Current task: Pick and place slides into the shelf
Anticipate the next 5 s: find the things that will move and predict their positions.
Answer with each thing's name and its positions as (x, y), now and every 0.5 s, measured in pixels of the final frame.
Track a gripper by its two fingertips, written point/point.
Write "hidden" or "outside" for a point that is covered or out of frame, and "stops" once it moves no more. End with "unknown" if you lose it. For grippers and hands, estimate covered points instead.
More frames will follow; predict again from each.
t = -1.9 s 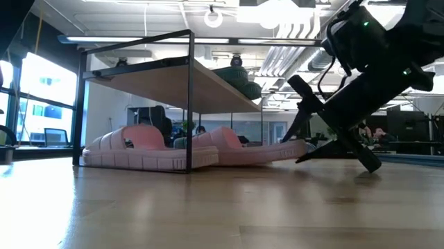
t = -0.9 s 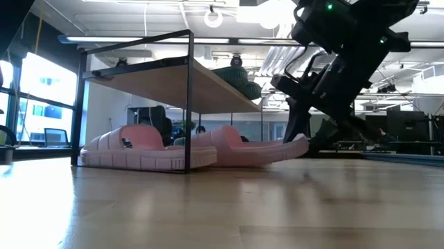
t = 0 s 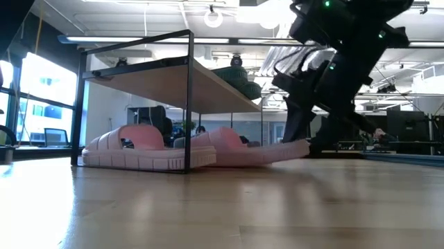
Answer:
pink slide: (241, 148) (240, 148) (240, 149) (238, 149) (233, 149) (218, 148) (208, 148) (206, 148) stops
pink slide: (145, 150) (145, 150) (145, 150) (145, 150) (145, 150) (139, 150) (133, 150) (131, 150) stops
robot's left gripper: outside outside outside outside outside outside outside outside (149, 20)/(148, 19) (113, 81)/(114, 80) (108, 102)/(110, 102)
robot's right gripper: (286, 148)/(309, 156) (299, 119)/(319, 123) (336, 81)/(342, 86) (329, 131)/(329, 131) (306, 154)/(306, 154) (286, 155)/(286, 155) (270, 153)/(270, 153) (271, 153)/(271, 153) (269, 152)/(269, 152) stops

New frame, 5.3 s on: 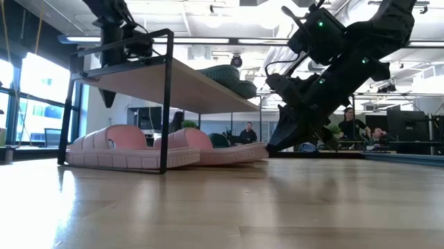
pink slide: (204, 148) (204, 148) (204, 148) (204, 148) (202, 147) (201, 147) (196, 148) (187, 148) (184, 148) stops
robot's left gripper: (108, 107)/(109, 107) (147, 84)/(148, 84) (117, 96)/(117, 96) (77, 136)/(77, 136) (57, 152)/(57, 152) (69, 154)/(69, 154) (79, 151)/(79, 151) stops
robot's right gripper: (268, 151)/(268, 151) (268, 151)/(268, 151) (268, 152)/(268, 152) (269, 152)/(269, 152) (268, 152)/(268, 152) (266, 150)/(266, 150) (262, 148)/(262, 148) (242, 158)/(242, 158) (243, 158)/(243, 158) (245, 161)/(245, 161) (238, 159)/(238, 159)

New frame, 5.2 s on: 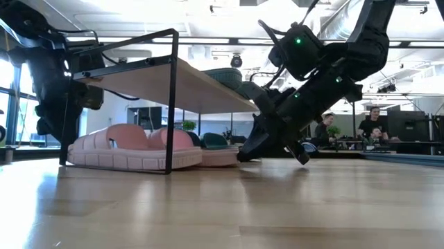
green slide: (199, 78) (199, 78) (198, 77) (198, 77) (198, 77) (198, 77) (198, 77) (198, 77) (167, 105) (136, 133) (134, 135)
robot's left gripper: (75, 152)/(75, 152) (76, 152)/(76, 152) (71, 152)/(71, 152) (57, 145)/(57, 145) (86, 131)/(87, 131) (120, 114)/(120, 114) (133, 110)/(133, 110) (139, 125)/(139, 125) (132, 145)/(132, 145) (132, 144)/(132, 144) (132, 134)/(132, 134)
robot's right gripper: (238, 158)/(238, 158) (233, 151)/(233, 151) (238, 157)/(238, 157) (248, 160)/(248, 160) (263, 141)/(263, 141) (277, 105)/(277, 105) (278, 104)/(278, 104) (270, 125)/(270, 125) (275, 148)/(275, 148) (278, 151)/(278, 151) (269, 141)/(269, 141)

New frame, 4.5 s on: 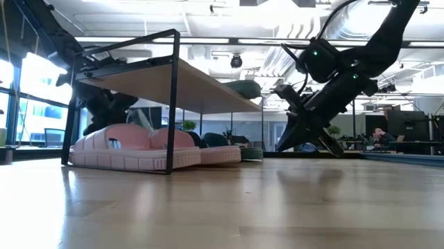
green slide: (136, 133) (134, 135) (130, 139) (131, 145) stops
robot's left gripper: (132, 144)/(132, 144) (132, 134)/(132, 134) (131, 115)/(131, 115) (137, 102)/(138, 102) (138, 100)/(143, 96) (149, 49)/(149, 43) (97, 67)/(99, 65) (106, 98)/(108, 96) (99, 112)/(102, 112) (99, 124)/(102, 123) (102, 124)/(106, 123)
robot's right gripper: (278, 151)/(278, 151) (269, 141)/(269, 141) (269, 140)/(269, 140) (269, 140)/(269, 140) (269, 140)/(269, 140) (270, 138)/(270, 138) (270, 138)/(270, 138) (274, 132)/(274, 133) stops

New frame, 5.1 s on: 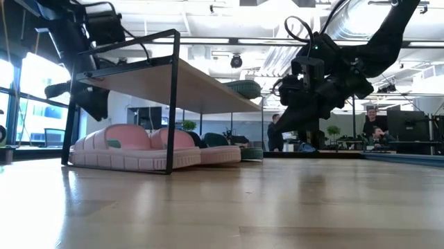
robot's left gripper: (101, 121)/(105, 120) (93, 121)/(99, 120) (104, 133)/(109, 132) (107, 146)/(112, 143) (100, 131)/(105, 128) (79, 144)/(102, 134) (91, 153)/(114, 140) (98, 157)/(120, 143) (107, 152)/(127, 137) (113, 145)/(122, 139) (122, 135)/(124, 133)

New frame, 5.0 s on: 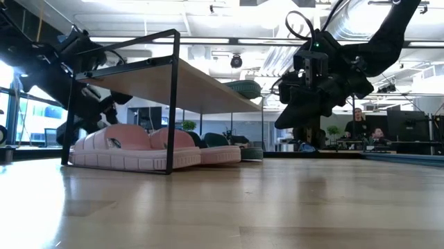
green slide: (135, 140) hidden hidden (155, 12) (175, 5) (189, 11) (189, 46) (188, 60) (189, 67) (189, 70) (191, 75)
robot's left gripper: (122, 135)/(124, 133) (130, 111)/(132, 109) (128, 73)/(129, 72) (143, 29)/(144, 28) (162, 11)/(163, 12) (152, 5)/(151, 7) (149, 39)/(147, 41) (151, 48)/(148, 51) (149, 58)/(143, 63) (149, 55)/(134, 67) (144, 52)/(126, 67)
robot's right gripper: (277, 126)/(277, 126) (277, 126)/(277, 126) (276, 128)/(276, 128) (275, 128)/(275, 128) (273, 128)/(273, 128) (276, 109)/(276, 109) (279, 111)/(279, 111) (276, 108)/(276, 108) stops

